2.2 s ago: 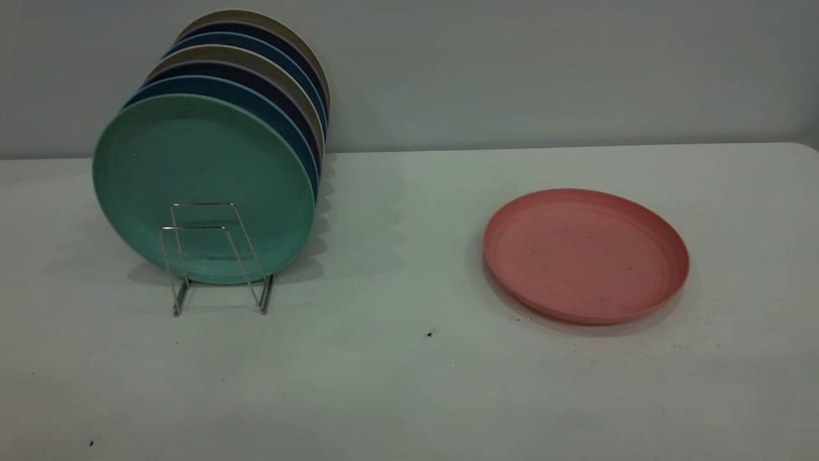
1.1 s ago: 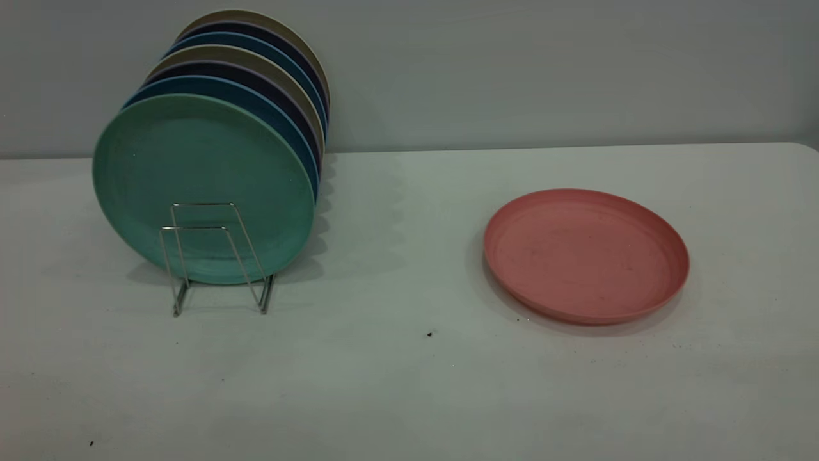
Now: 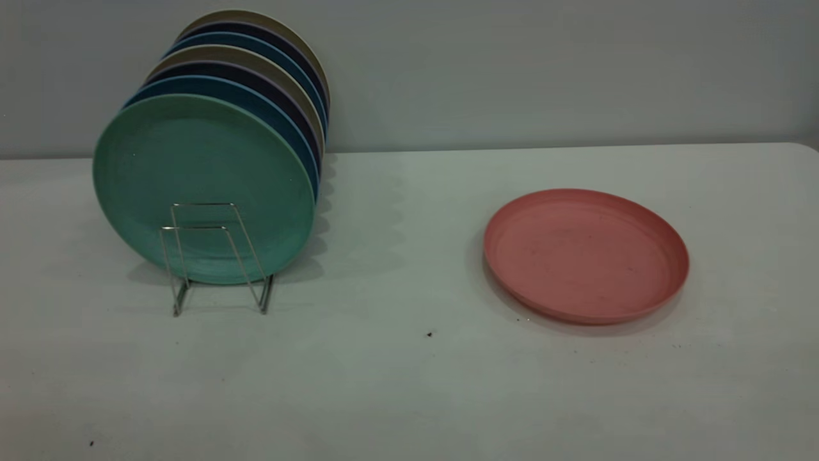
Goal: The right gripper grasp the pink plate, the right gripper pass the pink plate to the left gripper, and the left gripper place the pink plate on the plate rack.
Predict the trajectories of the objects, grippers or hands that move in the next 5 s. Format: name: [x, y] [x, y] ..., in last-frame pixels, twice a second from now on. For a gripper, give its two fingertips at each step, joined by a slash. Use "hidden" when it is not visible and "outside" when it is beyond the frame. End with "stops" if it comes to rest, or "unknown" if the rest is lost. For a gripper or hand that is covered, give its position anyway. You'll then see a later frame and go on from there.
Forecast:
pink plate: [586, 256] [586, 256] [586, 256] [586, 256] [586, 256] [586, 256] [581, 255] [551, 246] [521, 236] [466, 229] [377, 225]
robot's left gripper: outside outside outside outside outside outside outside outside/[24, 130] [152, 179]/[183, 159] [249, 205]/[274, 182] [274, 220]/[295, 194]
robot's right gripper: outside outside [755, 130]/[798, 140] [704, 225]/[736, 238] [670, 245]/[698, 259] [668, 246]/[696, 260] [661, 261]/[672, 268] [695, 242]/[696, 243] [626, 240]/[627, 240] [547, 208]/[548, 208] [466, 202]/[467, 203]

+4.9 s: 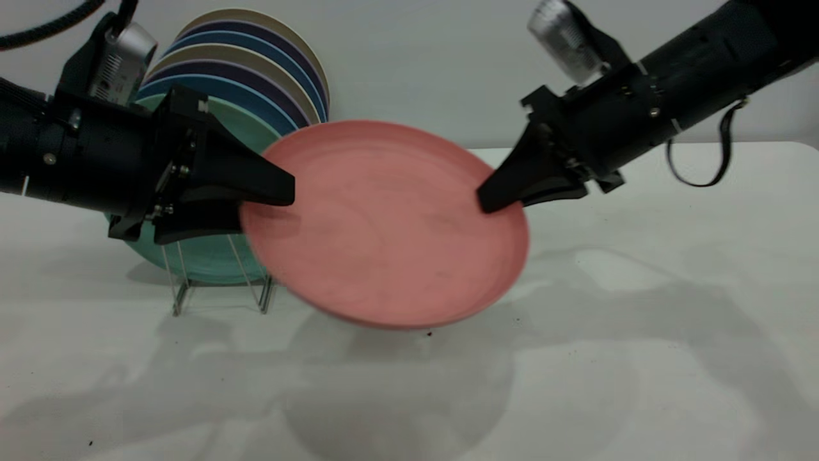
pink plate: [384, 225] [342, 225] [324, 252] [278, 254] [207, 199] [132, 126] [127, 93] [136, 111] [144, 150] [151, 188] [157, 206]
robot's left gripper: [273, 218]/[295, 192] [286, 214]/[293, 205] [280, 235]/[287, 228] [261, 242]/[269, 238] [150, 124]/[155, 131] [111, 53]/[109, 68] [143, 23]/[140, 39] [151, 48]/[149, 63] [164, 91]/[162, 105] [175, 140]/[173, 153] [179, 156]/[178, 168]
robot's right gripper: [481, 201]/[482, 202] [432, 195]/[434, 197] [475, 174]/[502, 203] [606, 158]/[623, 188] [609, 162]/[621, 183] [609, 163]/[620, 183] [609, 163]/[620, 183] [610, 164]/[621, 184] stops

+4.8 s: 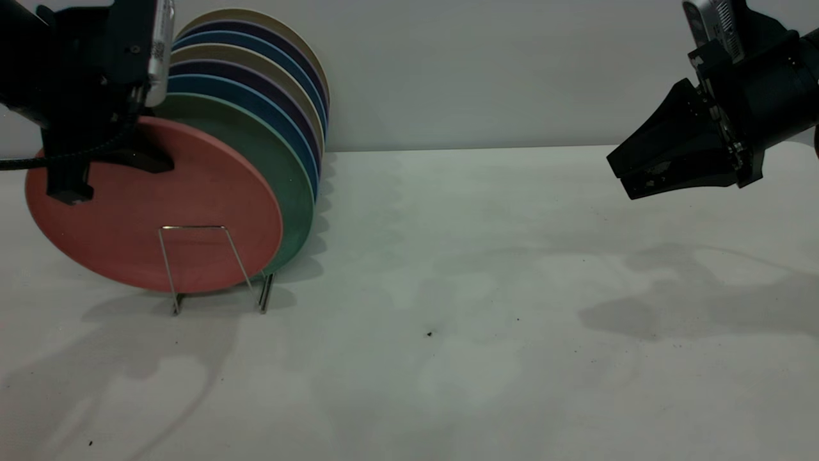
pink plate: [154, 204] [162, 208] [172, 209] [183, 211] [193, 213] stops
robot's left gripper: [177, 149]/[175, 162] [182, 152]/[181, 165] [183, 143]/[181, 172] [170, 90]/[169, 124] outside/[143, 1] [30, 50]/[61, 36] outside outside outside outside outside
robot's right gripper: [612, 170]/[624, 189] [612, 170]/[623, 188] [612, 170]/[623, 188] [612, 170]/[623, 188] [613, 166]/[624, 183] [738, 110]/[762, 116] outside outside outside outside outside

